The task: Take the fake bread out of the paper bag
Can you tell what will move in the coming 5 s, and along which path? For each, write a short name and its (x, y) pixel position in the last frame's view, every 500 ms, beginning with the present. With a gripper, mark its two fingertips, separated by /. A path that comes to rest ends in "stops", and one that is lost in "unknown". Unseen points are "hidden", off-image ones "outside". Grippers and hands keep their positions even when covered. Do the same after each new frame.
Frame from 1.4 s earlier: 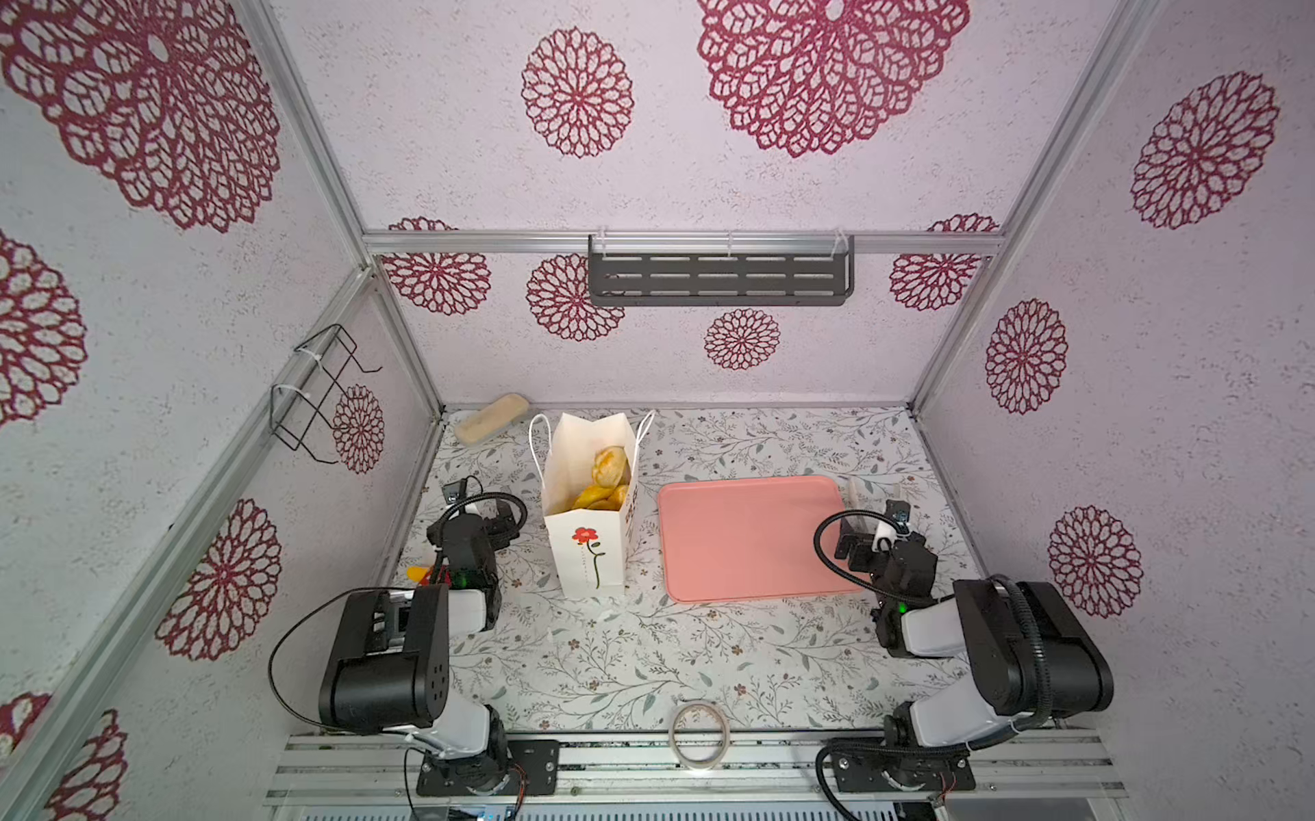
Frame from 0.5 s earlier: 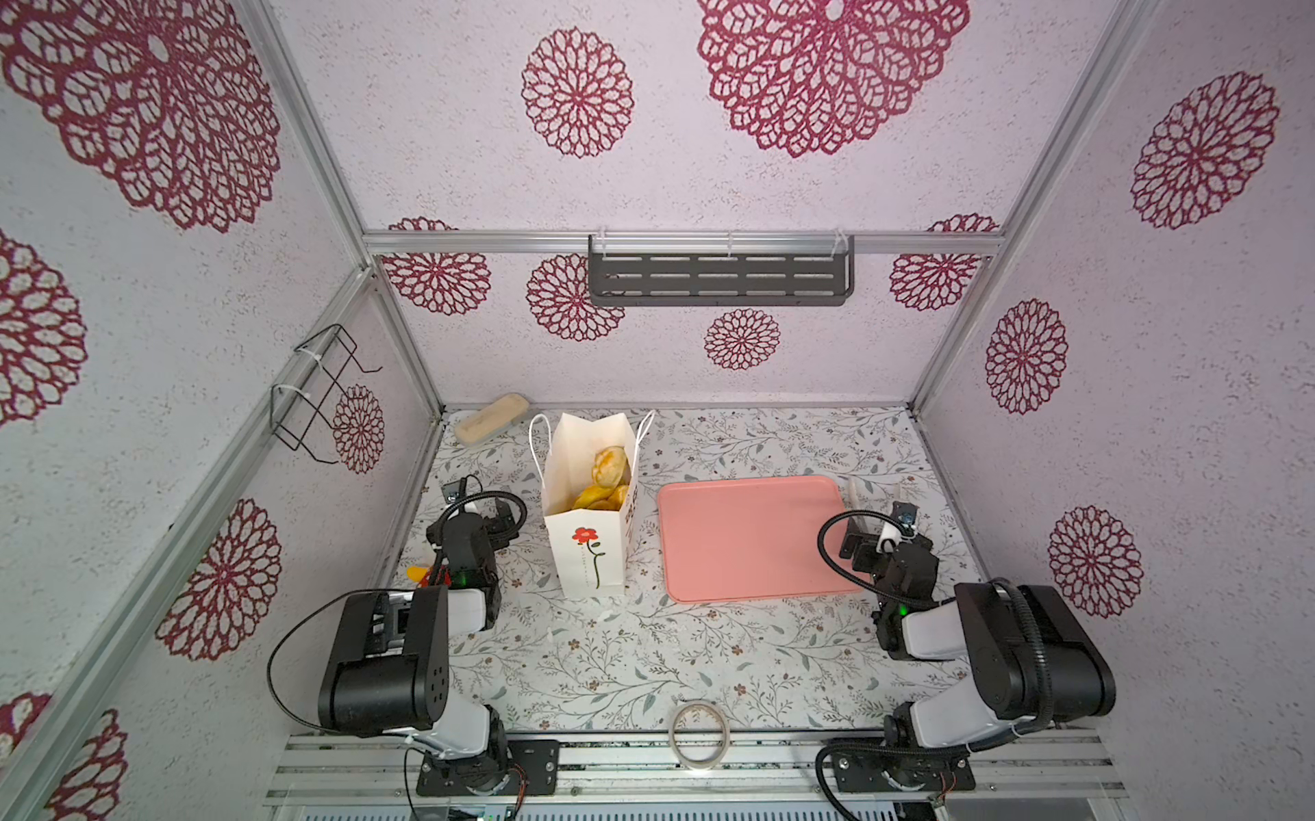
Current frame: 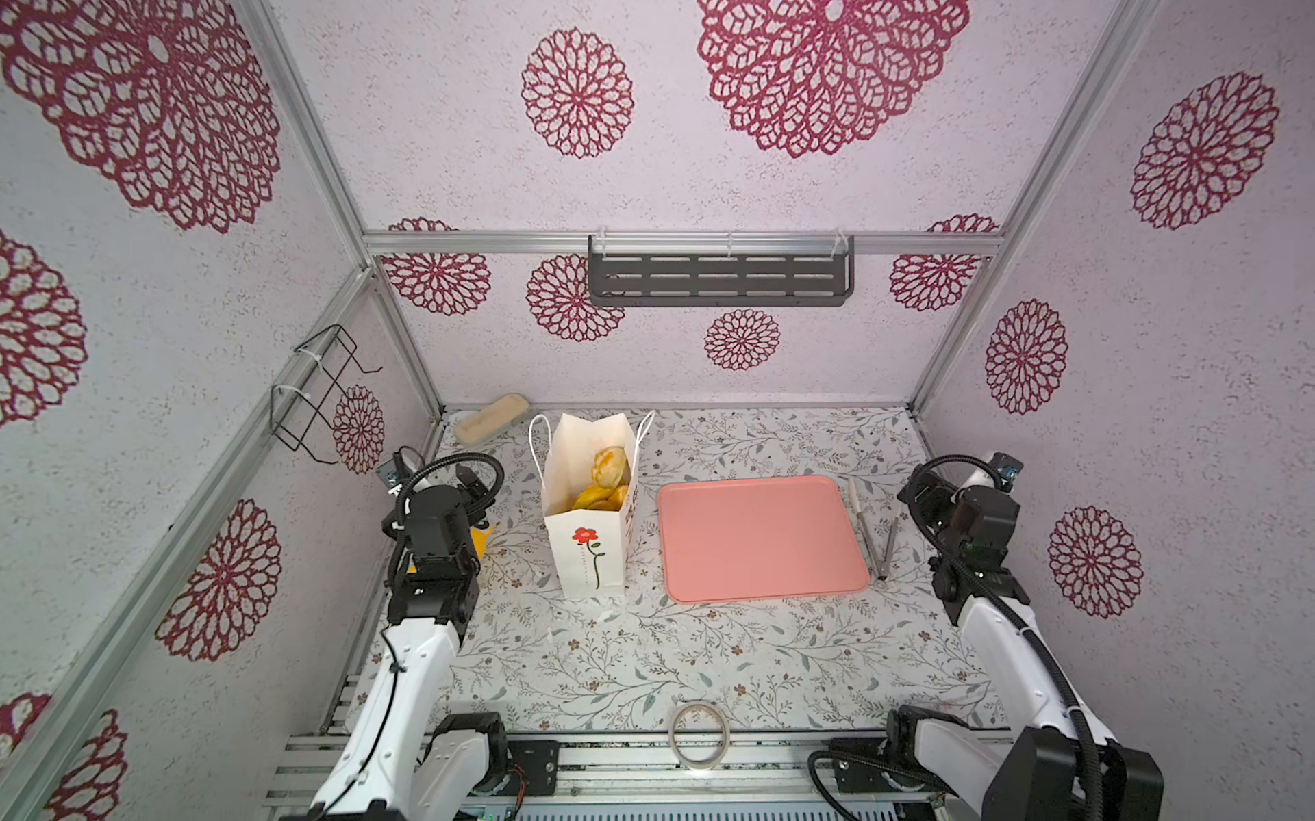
white-tipped metal tongs: (873, 530) (873, 530) (873, 530) (874, 529) (877, 528) (879, 527) (888, 523) (888, 505) (865, 506) (851, 514) (849, 514)
robot's left gripper: (408, 502)/(460, 468) (432, 541)/(482, 509) (450, 547)/(499, 517) (455, 547)/(502, 517) (457, 547)/(504, 517) (461, 548)/(508, 519) (476, 539)/(525, 514) (507, 534)/(562, 517) (516, 499)/(576, 484) (523, 491)/(569, 484) (538, 499)/(566, 494)
robot's right gripper: (919, 469)/(969, 498) (880, 525)/(923, 552) (858, 535)/(901, 552) (862, 527)/(899, 538) (869, 531)/(909, 542) (872, 540)/(903, 550) (883, 544)/(902, 551) (883, 507)/(905, 516) (857, 518)/(876, 530) (846, 530)/(864, 542) (845, 529)/(862, 541)

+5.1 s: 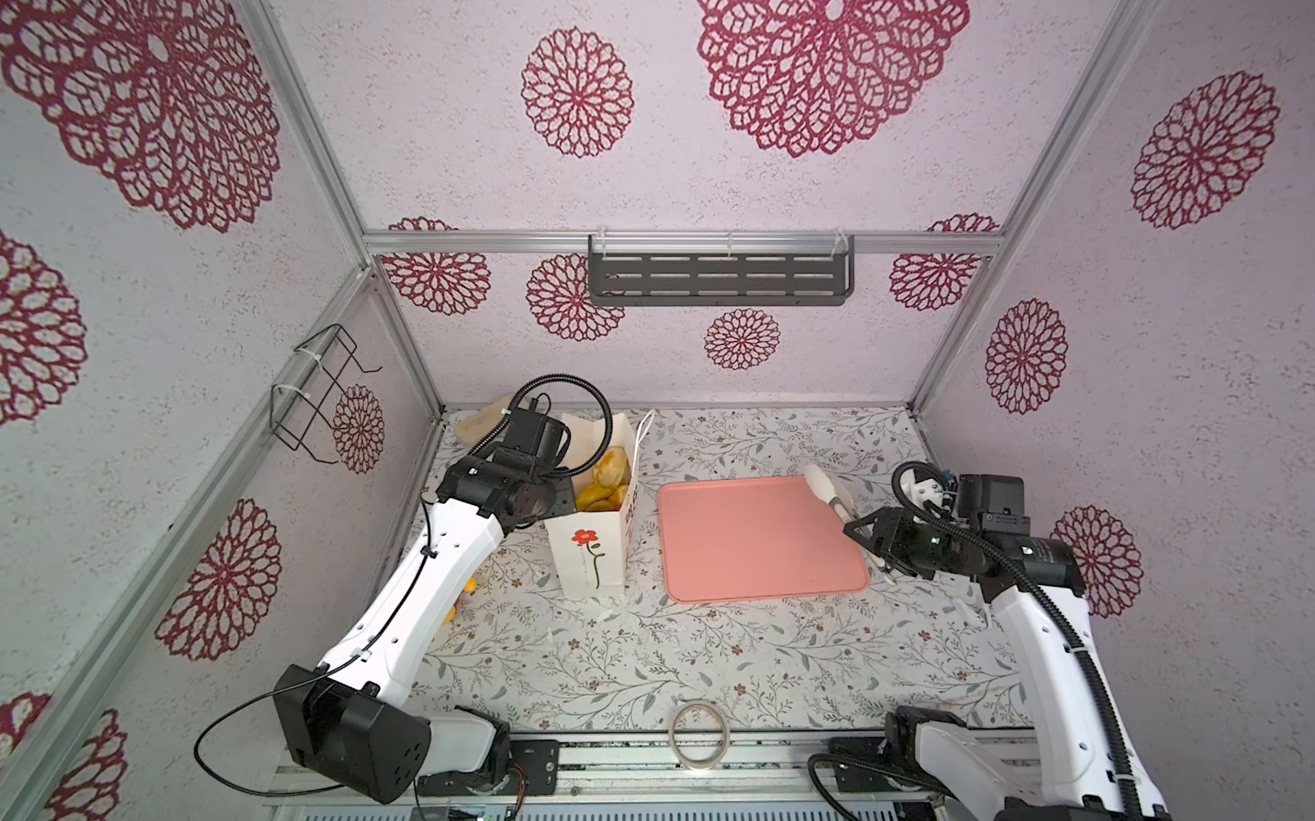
white paper bag: (590, 509) (588, 501) (586, 494) (581, 476) (597, 483) (629, 497) (627, 489) (590, 462) (591, 470) (604, 487) (606, 491)
white-tipped metal tongs: (849, 513) (829, 499) (809, 486) (784, 468) (723, 497) (717, 529) (719, 519) (752, 486) (743, 500) (721, 528) (687, 535)
round golden bread roll: (610, 468) (618, 474) (626, 480) (616, 471) (637, 485) (667, 491) (665, 479) (631, 460) (632, 464) (645, 474) (647, 476)
yellow fake pastry: (596, 497) (593, 495) (591, 493) (580, 479) (603, 487) (632, 504) (632, 494) (595, 468) (598, 470) (613, 480) (621, 482)
robot's left gripper: (541, 500)/(564, 495) (547, 488)/(549, 487) (545, 466)/(548, 466) (529, 411)/(531, 412) (568, 436)/(571, 437) (598, 447)/(600, 448) (599, 445)/(602, 446) (549, 408)/(551, 409) (558, 404)/(561, 405) (582, 450)/(584, 451) (592, 456)/(594, 457)
robot's right gripper: (845, 530)/(862, 541) (843, 533)/(860, 545) (818, 515)/(834, 523) (796, 477)/(812, 483) (723, 513)/(739, 512) (716, 546)/(736, 543) (723, 536)/(742, 533) (750, 501)/(769, 499) (761, 522)/(780, 522) (728, 541)/(747, 540) (689, 551)/(716, 550)

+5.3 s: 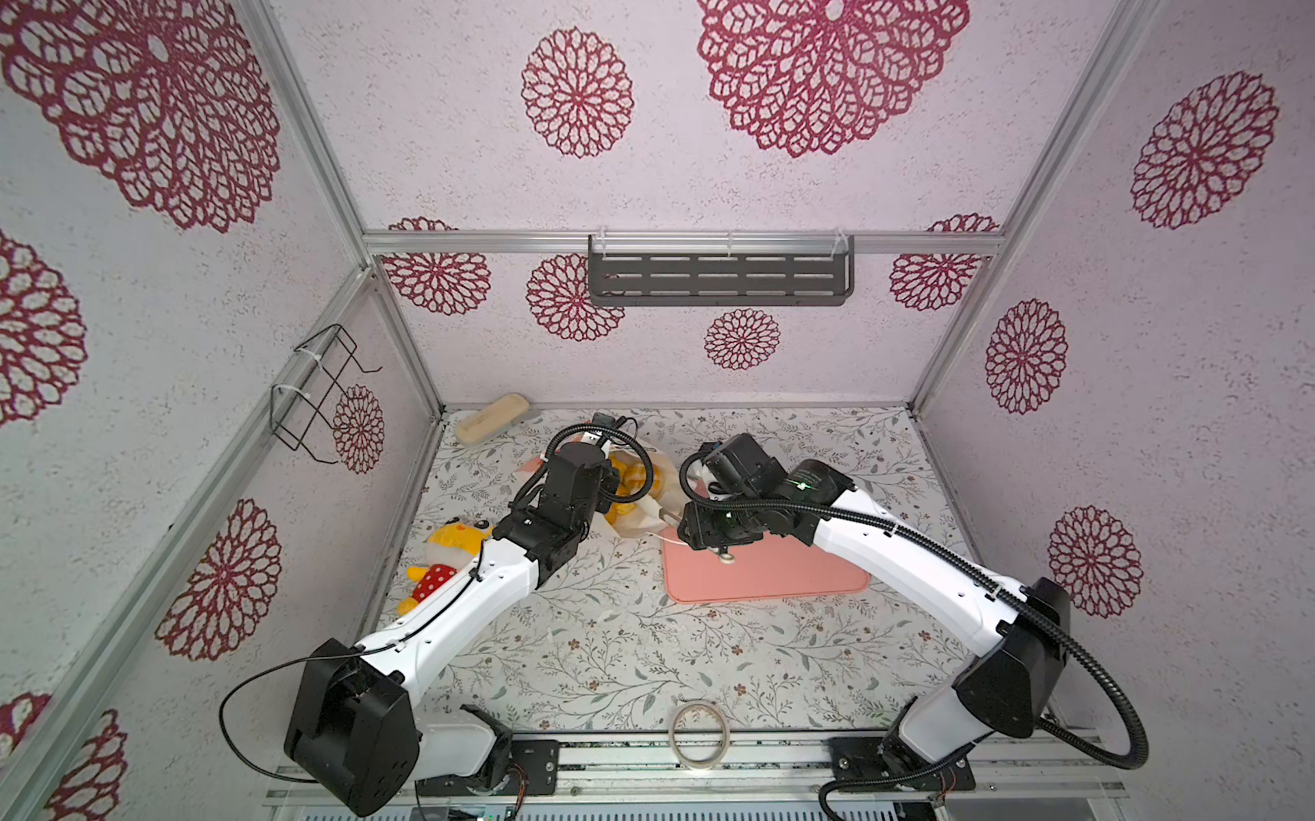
white-tipped metal tongs: (676, 515) (666, 503) (660, 500) (671, 499) (706, 521) (787, 537) (831, 540) (829, 559) (823, 582) stops
round golden bread roll: (647, 476) (647, 476) (646, 476) (650, 475) (669, 485) (759, 498) (815, 505) (813, 513) (808, 521) stops
robot's right gripper: (680, 534)/(707, 531) (672, 522)/(700, 517) (667, 518)/(690, 513) (674, 521)/(691, 517) (690, 531)/(704, 528) (807, 552)/(823, 552) (829, 558)/(844, 560) (814, 556)/(842, 558) (814, 555)/(849, 557) (805, 605)/(853, 614) (798, 607)/(838, 616)

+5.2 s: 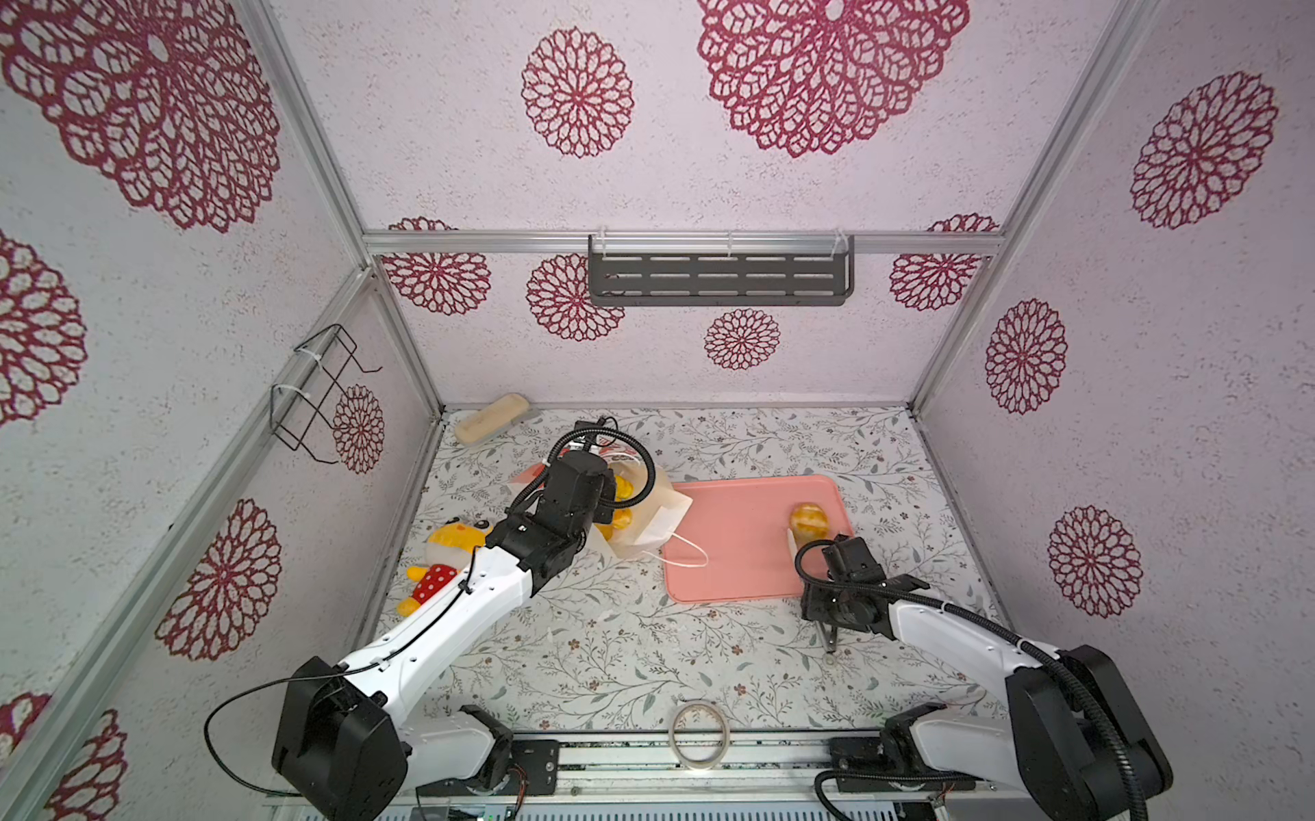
white-tipped metal tongs: (822, 587) (830, 573) (833, 558) (819, 547) (802, 561) (781, 640) (781, 644) (781, 644) (789, 645) (839, 630) (926, 550)
round golden bread roll: (810, 523) (814, 523) (811, 550) (810, 560) (810, 560) hidden (810, 560) (810, 560) (808, 558) (803, 548) (803, 548)
robot's right gripper: (803, 604)/(836, 611) (821, 590)/(841, 595) (826, 569)/(851, 576) (809, 556)/(841, 565) (790, 543)/(821, 552) (749, 578)/(777, 580) (757, 617)/(786, 632) (754, 618)/(778, 637) (767, 630)/(773, 634) (819, 602)/(823, 605) (909, 532)/(914, 533)

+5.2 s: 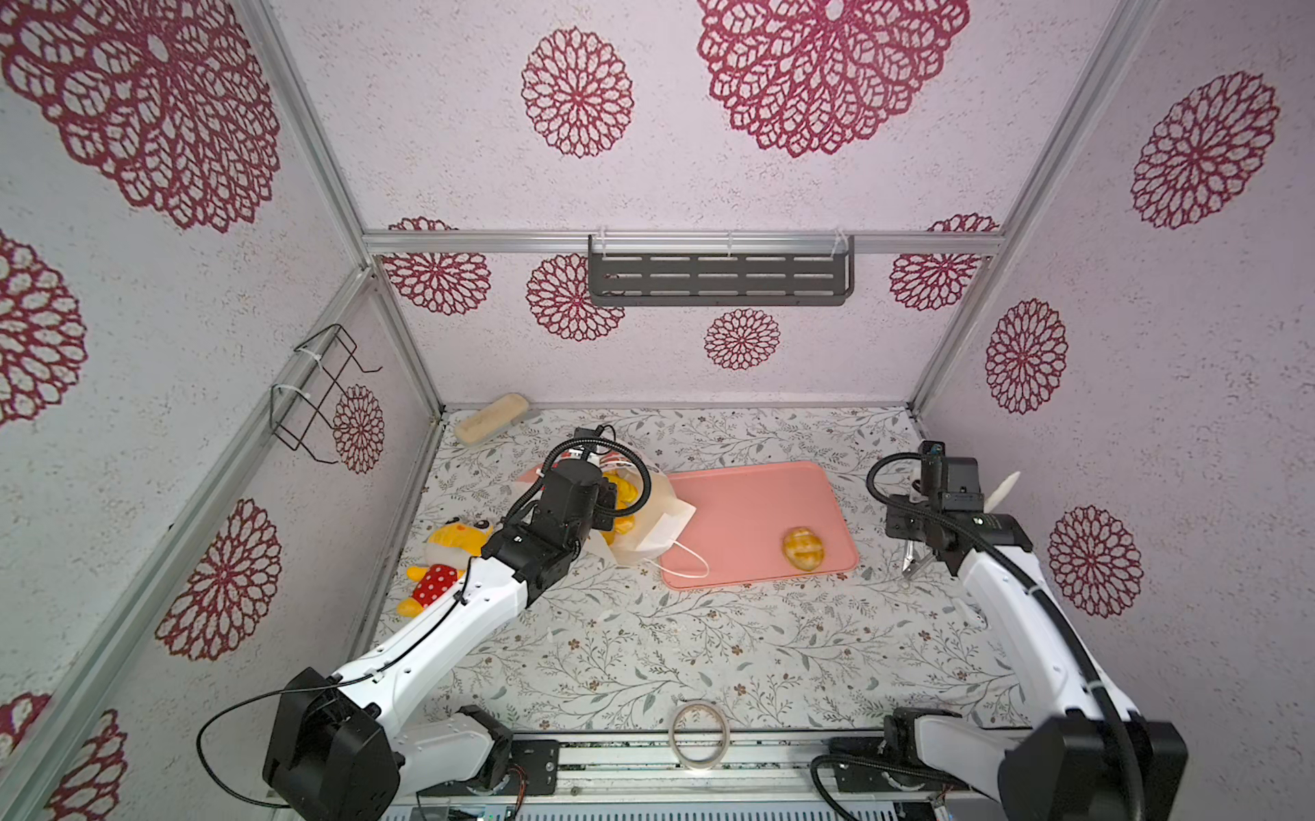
white-tipped metal tongs: (955, 523) (916, 480) (900, 491) (900, 491) (900, 491) (900, 491) (896, 487) (890, 489) (889, 502) (885, 499) (831, 511)
robot's right gripper: (908, 513)/(912, 513) (884, 482)/(888, 481) (866, 470)/(906, 469) (890, 506)/(940, 523) (881, 500)/(926, 515) (881, 502)/(919, 515) (877, 499)/(912, 507) (875, 497)/(894, 500) (880, 518)/(898, 523) (872, 519)/(895, 529) (828, 511)/(847, 519)

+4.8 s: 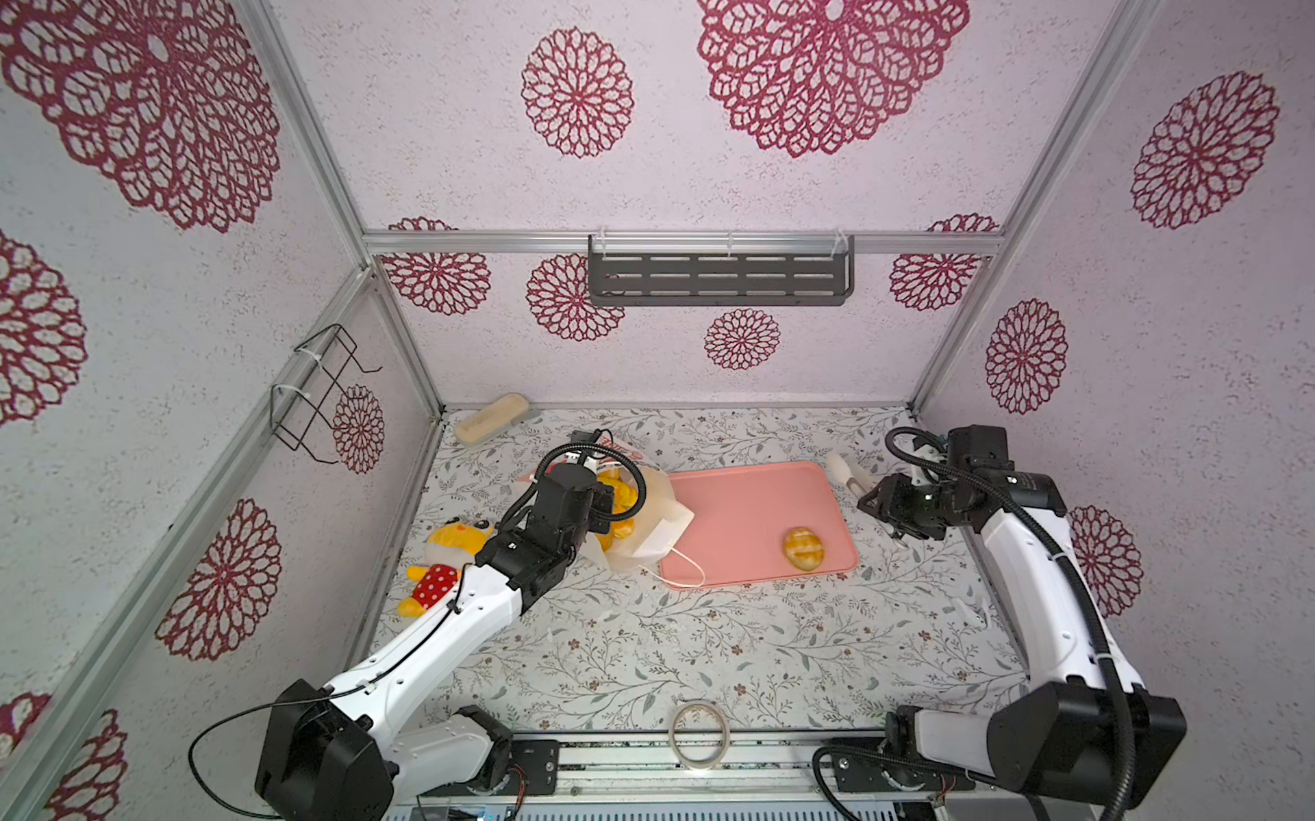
white-tipped metal tongs: (873, 497) (768, 532) (690, 560) (678, 547) (667, 535) (663, 530) (667, 535) (666, 564) stops
robot's left gripper: (591, 479)/(593, 480) (591, 480)/(593, 480) (590, 482)/(592, 482) (591, 482)/(593, 482) (592, 479)/(594, 479) (593, 480)/(595, 480) (595, 479)/(597, 479) (603, 506)/(605, 507) stops
robot's right gripper: (858, 505)/(878, 515) (768, 548)/(786, 551) (693, 577)/(710, 579) (667, 560)/(684, 563) (662, 547)/(681, 547) (669, 548)/(690, 543) (666, 546)/(687, 540) (671, 584)/(689, 581) (665, 593)/(685, 590) (669, 594)/(690, 589) (658, 595)/(679, 588)

